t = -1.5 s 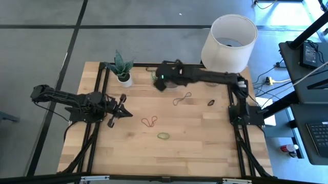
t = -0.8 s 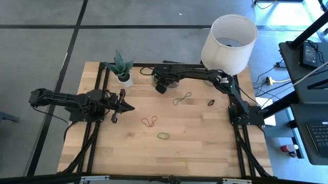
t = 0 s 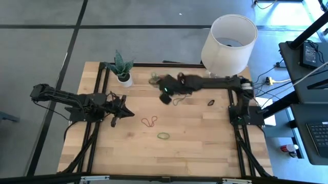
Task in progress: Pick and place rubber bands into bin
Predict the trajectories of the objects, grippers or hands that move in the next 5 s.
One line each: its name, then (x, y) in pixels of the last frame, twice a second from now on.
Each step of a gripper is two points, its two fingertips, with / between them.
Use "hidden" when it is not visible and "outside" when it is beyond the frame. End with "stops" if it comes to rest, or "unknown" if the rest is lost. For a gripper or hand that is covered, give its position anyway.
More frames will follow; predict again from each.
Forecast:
green rubber band: (163, 136) (163, 136) (163, 136) (163, 136) hidden hidden (159, 83) (160, 83) stops
robot's left gripper: (134, 115)/(134, 115) (141, 121)/(141, 121) (157, 125)/(156, 128) (163, 132)/(162, 136) (164, 134)/(164, 134) (170, 108)/(170, 108) (163, 76)/(163, 76) (163, 77)/(163, 78) (163, 70)/(165, 75) (167, 101)/(167, 101) (163, 126)/(163, 126)
robot's right gripper: (167, 88)/(169, 86) (186, 113)/(186, 113) (197, 126)/(197, 126) (200, 128)/(200, 128) (200, 128)/(200, 127) (200, 128)/(200, 127) (198, 122)/(199, 121) (197, 115)/(197, 115) (197, 114)/(197, 114) (196, 118)/(196, 117) (192, 118)/(192, 117)

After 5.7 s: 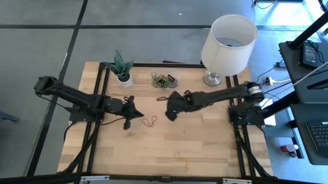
robot's left gripper: (144, 116)/(144, 116) (137, 113)/(137, 113) (135, 114)/(135, 114) (135, 113)/(135, 113) (135, 113)/(135, 113) (134, 114)/(134, 114) (135, 113)/(135, 113) (135, 111)/(135, 111) (145, 114)/(145, 114) (146, 118)/(146, 121) (143, 118)/(144, 120)
robot's right gripper: (174, 105)/(175, 104) (171, 105)/(175, 103) (173, 105)/(174, 105) (174, 99)/(174, 99) (166, 76)/(166, 76) (170, 79)/(170, 78) (170, 83)/(172, 82) (173, 82)/(177, 79) (185, 91)/(187, 88) (199, 114)/(200, 112) (203, 120)/(204, 119)

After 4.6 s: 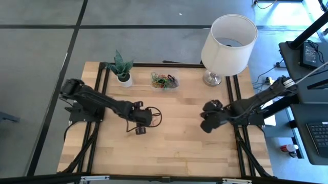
red rubber band: (149, 122) (149, 122) hidden hidden (165, 85) (165, 85) hidden hidden (166, 85) stops
robot's left gripper: (146, 118)/(146, 121) (142, 118)/(143, 120) (151, 115)/(151, 115) (165, 91)/(165, 91) (172, 75)/(172, 75) (170, 80)/(171, 82) (171, 74)/(172, 78) (175, 97)/(175, 97) (172, 124)/(172, 124) (168, 127)/(168, 127) (156, 114)/(156, 114)
robot's right gripper: (201, 116)/(202, 114) (204, 121)/(205, 119) (204, 121)/(205, 119) (200, 127)/(200, 127) (199, 119)/(199, 119) (198, 114)/(198, 114) (198, 113)/(198, 113) (196, 119)/(196, 119) (198, 121)/(198, 121) (207, 105)/(207, 105) (213, 100)/(216, 99)

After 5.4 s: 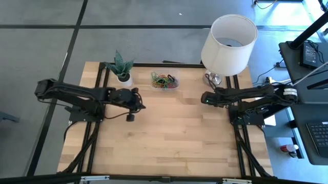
robot's left gripper: (146, 108)/(146, 108) (139, 105)/(139, 105) (137, 100)/(137, 100) (133, 100)/(133, 100) (129, 100)/(129, 100) (130, 101)/(130, 101) (130, 105)/(130, 105) stops
robot's right gripper: (209, 101)/(215, 102) (198, 99)/(198, 99) (170, 79)/(170, 79) (172, 78)/(172, 78) (169, 78)/(172, 77) (169, 78)/(173, 76) (168, 80)/(172, 77) (179, 107)/(180, 102) (198, 143)/(196, 138) (194, 154)/(191, 149) (185, 164)/(183, 159)

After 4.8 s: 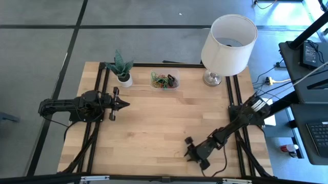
yellow rubber band: (182, 162) (181, 159) (173, 139) (167, 115) (160, 91) (159, 81) stops
robot's right gripper: (188, 161)/(185, 156) (183, 161)/(183, 161) (171, 138)/(171, 138) (156, 91)/(156, 91) (164, 83)/(164, 83) (161, 81)/(163, 79) (164, 80)/(167, 77) (172, 96)/(172, 96) (193, 111)/(193, 111) (197, 103)/(197, 103) (201, 107)/(201, 107)

